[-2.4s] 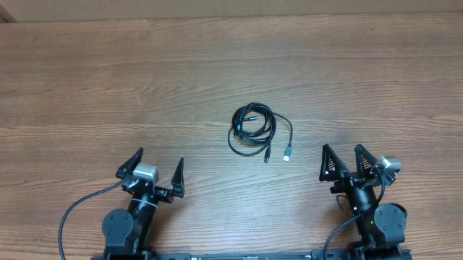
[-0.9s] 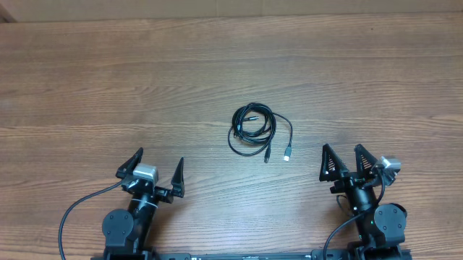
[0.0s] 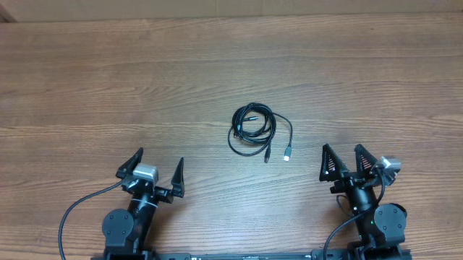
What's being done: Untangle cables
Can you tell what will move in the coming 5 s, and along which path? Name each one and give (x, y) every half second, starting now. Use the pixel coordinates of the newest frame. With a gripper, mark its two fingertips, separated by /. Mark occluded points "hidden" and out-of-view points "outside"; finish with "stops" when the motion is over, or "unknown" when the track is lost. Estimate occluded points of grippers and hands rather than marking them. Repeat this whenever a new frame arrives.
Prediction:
robot's left gripper: (144, 150)/(181, 158) (144, 150)/(181, 158) (144, 150)/(181, 158) (144, 150)/(181, 157) (146, 150)/(184, 160) (162, 127)/(197, 146) (174, 95)/(210, 109) (208, 107)/(233, 111) (200, 127)/(219, 121) (196, 128)/(216, 122) (193, 128)/(215, 122)
robot's right gripper: (327, 146)/(356, 146) (327, 146)/(356, 146) (327, 146)/(356, 146) (323, 148)/(351, 145) (309, 159)/(335, 149) (315, 163)/(343, 152) (309, 126)/(341, 131) (282, 93)/(303, 102) (259, 102)/(270, 110) (245, 109)/(255, 115) (240, 116)/(246, 120)

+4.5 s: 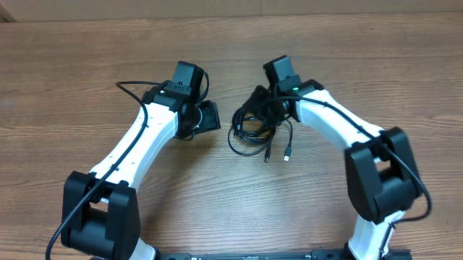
black cable with dark USB plug: (254, 127) (254, 127) (256, 127) (258, 126) (260, 126) (270, 104) (280, 90) (283, 93) (294, 97) (299, 101) (299, 101)
black cable with silver USB plug: (260, 127) (260, 127) (260, 126) (261, 125) (262, 124) (271, 103) (282, 88) (287, 90) (297, 96) (301, 100) (300, 100)
black cable with small plugs: (252, 129) (252, 129) (255, 129) (259, 130) (263, 131) (271, 111) (279, 99) (279, 104) (288, 108) (293, 110) (294, 109)
robot's left gripper: (196, 128)/(216, 122) (193, 128)/(215, 122) (195, 127)/(214, 122) (228, 108)/(244, 105) (231, 110)/(246, 106) (244, 96)/(258, 103) (247, 93)/(260, 102) (231, 92)/(250, 97) (248, 110)/(268, 110) (277, 117)/(294, 118) (287, 121)/(290, 121)
robot's right gripper: (245, 109)/(255, 115) (240, 116)/(246, 120) (245, 121)/(245, 121) (251, 103)/(251, 103) (256, 100)/(256, 100) (270, 74)/(270, 74) (273, 56)/(273, 56) (296, 53)/(296, 53) (301, 59)/(301, 59) (303, 66)/(303, 66) (306, 68)/(306, 68)

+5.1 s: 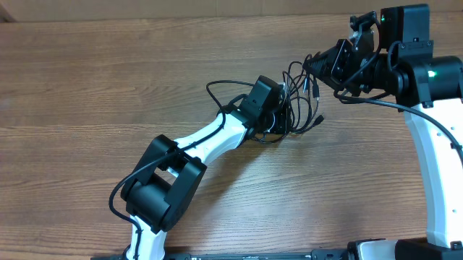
black cable with dark USB plug: (299, 101) (279, 85) (281, 105) (262, 94) (246, 88) (241, 88) (244, 93) (246, 95) (251, 90) (264, 89) (245, 101)
black cable with silver USB plug: (300, 100) (284, 84) (286, 101) (266, 98) (252, 94) (247, 94) (250, 100) (252, 100) (250, 94) (247, 87) (232, 90)
black cable with small plugs: (294, 108) (269, 92) (272, 112) (259, 101) (243, 97) (239, 97) (243, 104) (244, 104) (244, 97) (240, 88) (226, 88)
robot's left gripper: (288, 121)/(289, 121) (253, 104)/(253, 104) (255, 112)/(255, 112) (240, 102)/(240, 102) (230, 97)/(230, 97) (225, 98)/(225, 98) (233, 101)/(234, 101) (235, 102)/(235, 102) (223, 94)/(223, 94) (210, 90)/(210, 90) (202, 91)/(202, 91)
robot's right gripper: (307, 68)/(307, 68) (365, 68)/(365, 68) (373, 85)/(377, 89) (324, 81)/(348, 94) (272, 92)/(295, 97) (257, 90)/(279, 94) (254, 63)/(274, 71) (244, 66)/(261, 73) (286, 76)/(286, 76) (363, 89)/(363, 89) (354, 81)/(371, 94)

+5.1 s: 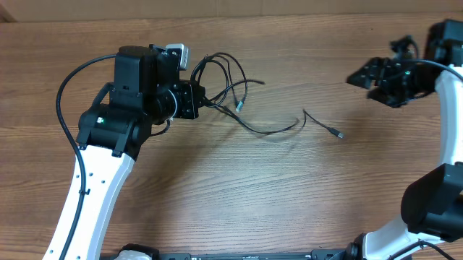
black cable with dark USB plug: (242, 103) (233, 88) (231, 87) (228, 87) (230, 91) (243, 94) (251, 97) (259, 100) (266, 103) (263, 104) (249, 113)
black cable with silver USB plug: (230, 90) (257, 100) (257, 100) (257, 100) (257, 101) (257, 103) (261, 104) (266, 106) (269, 107) (266, 109) (255, 117)
black cable with small plugs: (224, 88) (235, 94) (235, 94) (237, 97) (239, 100) (242, 103) (247, 108) (252, 113) (257, 117) (255, 118) (245, 127)
robot's left gripper: (202, 91)/(202, 91) (204, 90)/(204, 90) (205, 92)/(205, 92) (206, 92)/(206, 92) (208, 93)/(208, 93) (202, 97)/(202, 97) (220, 97)/(220, 97) (228, 95)/(228, 95) (232, 98)/(233, 98) (223, 101)/(223, 101) (193, 105)/(206, 104)
robot's right gripper: (346, 80)/(364, 92) (281, 80)/(298, 90) (255, 76)/(270, 89) (236, 74)/(252, 86) (230, 81)/(240, 88) (297, 91)/(297, 91) (315, 87)/(343, 103) (271, 84)/(294, 80) (249, 91)/(261, 86) (265, 94)/(265, 94) (291, 89)/(291, 89)

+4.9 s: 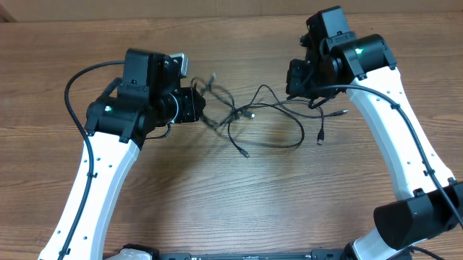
black cable with dark USB plug: (253, 108) (230, 136) (230, 136) (230, 136) (230, 136) (231, 132) (251, 101) (257, 88) (257, 83) (242, 83) (230, 59)
black cable with silver USB plug: (259, 114) (237, 132) (237, 132) (237, 132) (237, 132) (239, 130) (260, 106) (266, 98) (265, 97) (253, 120) (236, 145)
black cable with small plugs: (247, 124) (235, 143) (235, 143) (235, 143) (235, 143) (237, 141) (250, 110) (252, 100) (252, 98) (246, 125) (230, 146)
robot's left gripper: (194, 104)/(205, 103) (190, 119)/(204, 117) (168, 164)/(182, 160) (163, 178)/(183, 169) (161, 190)/(183, 179) (178, 157)/(178, 157) (223, 68)/(223, 68) (229, 51)/(229, 51) (239, 44)/(239, 44) (233, 40)/(233, 40) outside
robot's right gripper: (291, 89)/(291, 89) (286, 88)/(290, 89) (295, 79)/(315, 85) (294, 79)/(317, 85) (293, 78)/(318, 84) (293, 78)/(318, 84) (272, 78)/(292, 81) (245, 70)/(259, 68) (233, 50)/(250, 57) (255, 61)/(270, 73) (265, 74)/(284, 85)

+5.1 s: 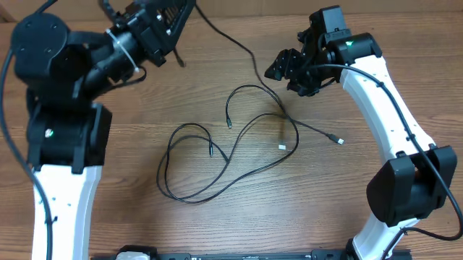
black cable with dark USB plug: (228, 54) (221, 85) (213, 116) (210, 126) (192, 141) (187, 144) (187, 144) (186, 145) (184, 147) (168, 119) (154, 108)
robot's left gripper: outside (187, 67)/(187, 67) (201, 105)/(209, 106) (205, 99)/(233, 104) (207, 96)/(232, 95) (166, 103)/(187, 106) (169, 111)/(182, 114) (171, 113)/(183, 116) (171, 119)/(171, 119) (142, 27)/(142, 27) outside
robot's right gripper: (268, 76)/(287, 86) (270, 88)/(300, 96) (291, 90)/(323, 101) (298, 89)/(330, 102) stops

